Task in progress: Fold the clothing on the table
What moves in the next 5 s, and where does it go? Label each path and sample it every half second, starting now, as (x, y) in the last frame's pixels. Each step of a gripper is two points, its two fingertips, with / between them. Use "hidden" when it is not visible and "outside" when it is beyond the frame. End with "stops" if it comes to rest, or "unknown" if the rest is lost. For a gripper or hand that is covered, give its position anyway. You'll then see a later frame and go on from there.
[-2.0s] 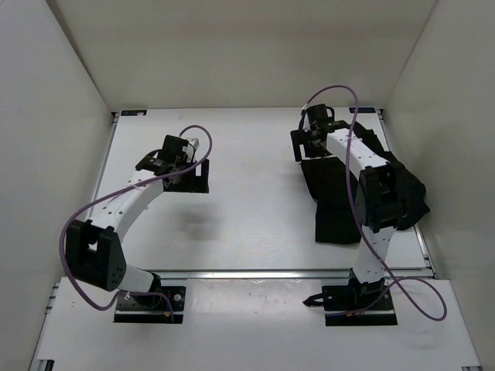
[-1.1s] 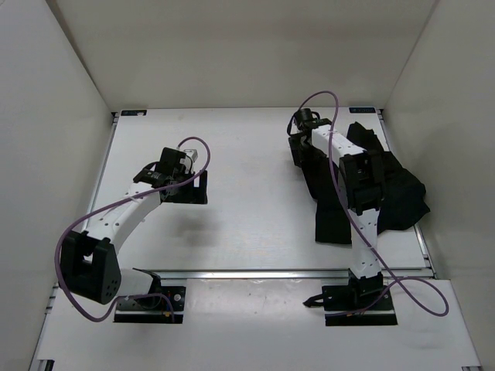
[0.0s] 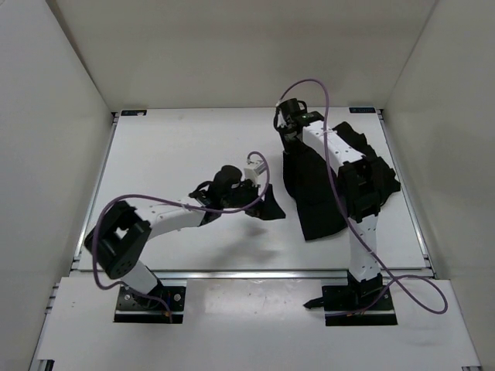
black pleated skirt: (336, 179) (340, 186) (340, 186) (340, 185) (337, 184) (292, 173) (266, 147) (327, 190) (338, 193) (280, 167) (236, 182)
robot's left gripper: (270, 210)/(285, 215) (302, 220)/(321, 226) (294, 218)/(313, 221) (302, 223)/(311, 225) (298, 225)/(298, 225) (225, 168)/(225, 168) (197, 124)/(197, 124) (198, 132)/(198, 132) (250, 180)/(261, 185) (206, 146)/(221, 147) (199, 133)/(217, 136)
robot's right gripper: (291, 154)/(293, 153) (320, 146)/(322, 145) (320, 151)/(322, 151) (322, 151)/(324, 151) (321, 143)/(323, 143) (311, 117)/(314, 117) (336, 109)/(339, 109) (325, 117)/(327, 117) (303, 134)/(305, 135) (271, 98)/(273, 97) (307, 169)/(309, 169)

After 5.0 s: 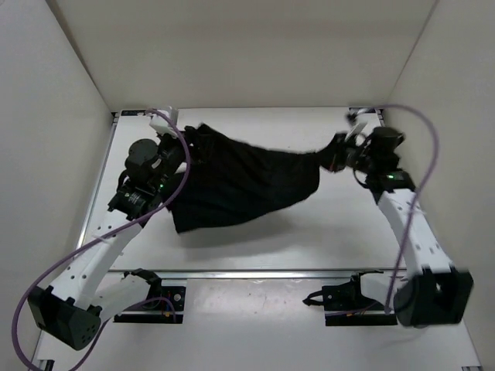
black pleated skirt: (236, 182) (240, 215) (250, 207) (259, 199) (268, 201) (277, 206) (286, 211) (288, 213) stops
robot's left gripper: (197, 131)/(215, 134) (226, 163)/(240, 166) (220, 156)/(233, 158) (213, 170)/(232, 168) (219, 183)/(230, 181) (251, 160)/(251, 160) (299, 222)/(313, 237) (231, 139)/(249, 143) (249, 161)/(265, 163) (256, 160)/(270, 160) (271, 166)/(277, 167)
robot's right gripper: (309, 156)/(311, 156) (313, 189)/(315, 189) (302, 134)/(314, 136) (282, 160)/(298, 160) (296, 163)/(312, 164) (320, 168)/(334, 170) (341, 179)/(361, 184) (336, 181)/(355, 187) (339, 167)/(356, 173) stops

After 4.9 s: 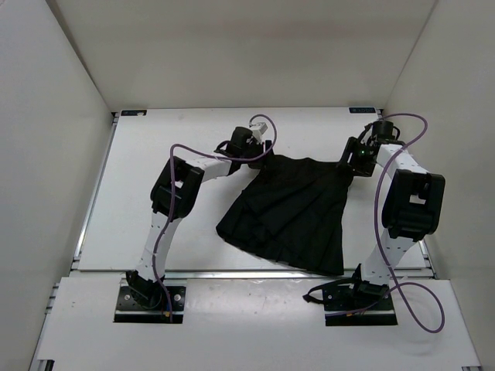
black pleated skirt: (291, 214) (290, 212) (280, 211) (277, 214) (254, 188) (265, 126) (265, 141) (254, 182) (259, 150) (265, 141) (261, 208)
robot's left gripper: (269, 165)/(279, 166) (271, 165)/(271, 165) (262, 165)/(262, 165) (247, 170)/(247, 170) (216, 141)/(216, 141) (217, 105)/(217, 105) (195, 130)/(195, 130) (205, 196)/(205, 196) (218, 125)/(218, 125) (220, 139)/(220, 139) (206, 203)/(206, 203)
robot's right gripper: (338, 167)/(353, 174) (341, 169)/(353, 174) (336, 173)/(350, 180) (325, 169)/(326, 170) (296, 124)/(298, 125) (302, 101)/(304, 101) (329, 124)/(331, 123) (304, 192)/(306, 192) (305, 109)/(307, 108) (322, 131)/(325, 130) (301, 203)/(303, 203)

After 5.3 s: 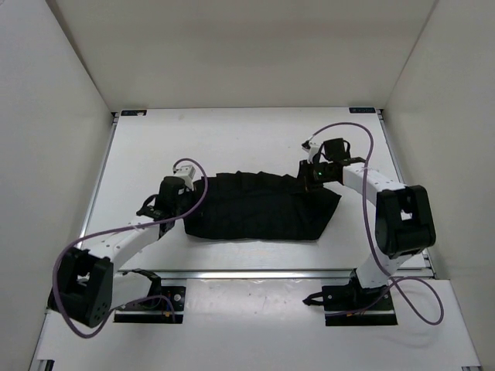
black pleated skirt: (259, 206) (268, 183) (270, 143) (257, 157) (254, 189) (266, 146) (269, 149) (267, 193) (268, 196) (269, 194) (270, 191)
robot's left gripper: (204, 207)/(204, 207) (215, 175)/(215, 175) (221, 131)/(221, 131) (201, 135)/(201, 135) (202, 158)/(202, 158) (221, 96)/(221, 96) (214, 164)/(214, 164) (216, 178)/(216, 178) (216, 172)/(230, 172) (209, 154)/(230, 156) (234, 172)/(234, 172)
robot's right gripper: (292, 192)/(294, 192) (301, 182)/(303, 182) (310, 117)/(311, 117) (322, 131)/(324, 129) (307, 150)/(308, 150) (316, 87)/(318, 87) (314, 167)/(316, 166) (300, 189)/(302, 189) (305, 186)/(307, 186) (308, 163)/(324, 165) (303, 201)/(305, 201)

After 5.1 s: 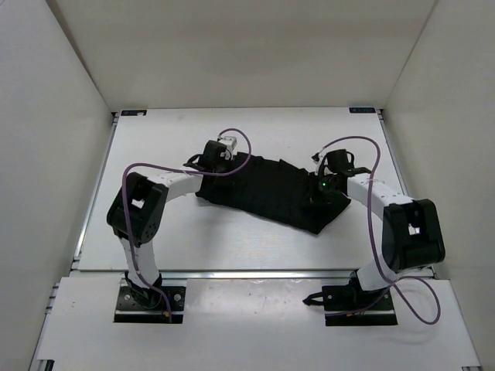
black pleated skirt: (271, 191) (268, 188) (264, 187) (259, 186) (265, 179) (272, 172) (259, 158) (253, 164) stops
robot's left gripper: (234, 179)/(234, 179) (230, 194)/(230, 194) (219, 188)/(234, 188) (199, 188)/(213, 185) (205, 196)/(211, 195) (224, 187)/(225, 187) (237, 178)/(239, 177) (236, 177)/(238, 176) (230, 180)/(238, 175) (212, 143)/(212, 142) (234, 144)/(236, 143)
robot's right gripper: (301, 205)/(303, 205) (304, 192)/(306, 192) (309, 169)/(327, 173) (315, 187)/(337, 193) (306, 186)/(321, 188) (323, 175)/(325, 176) (270, 138)/(272, 138) (248, 174)/(250, 173) (241, 164)/(249, 163) (262, 137)/(263, 137) (245, 164)/(246, 164)

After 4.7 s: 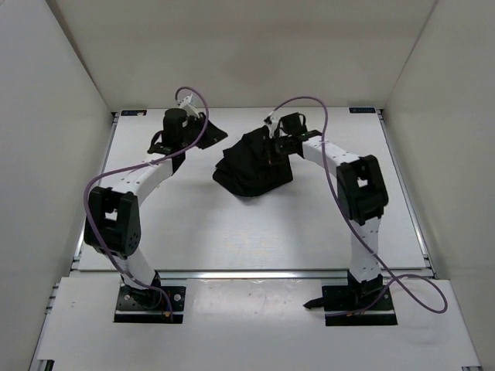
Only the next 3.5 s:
robot's left gripper: (226, 135)/(226, 135) (230, 144)/(232, 143) (224, 151)/(228, 149) (257, 147)/(257, 147) (254, 191)/(254, 191) (231, 175)/(251, 172) (187, 204)/(211, 202) (181, 212)/(205, 211)
robot's right gripper: (257, 166)/(258, 166) (235, 164)/(236, 164) (236, 184)/(237, 184) (267, 126)/(268, 125) (268, 167)/(270, 167) (287, 133)/(298, 137) (289, 189)/(312, 190) (299, 199)/(323, 201)

